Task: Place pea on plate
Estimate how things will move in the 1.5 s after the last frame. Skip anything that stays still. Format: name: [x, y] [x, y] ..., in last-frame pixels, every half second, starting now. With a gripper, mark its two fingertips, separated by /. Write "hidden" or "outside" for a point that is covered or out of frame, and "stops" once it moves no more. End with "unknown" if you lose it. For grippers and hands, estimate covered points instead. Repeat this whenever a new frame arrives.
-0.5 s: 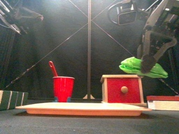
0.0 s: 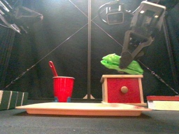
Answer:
green toy pea pod: [122, 65] [98, 78] [85, 87] [80, 102]
right gripper: [122, 69]/[121, 72] [98, 82]/[99, 85] [83, 93]/[86, 93] [82, 93]/[89, 95]

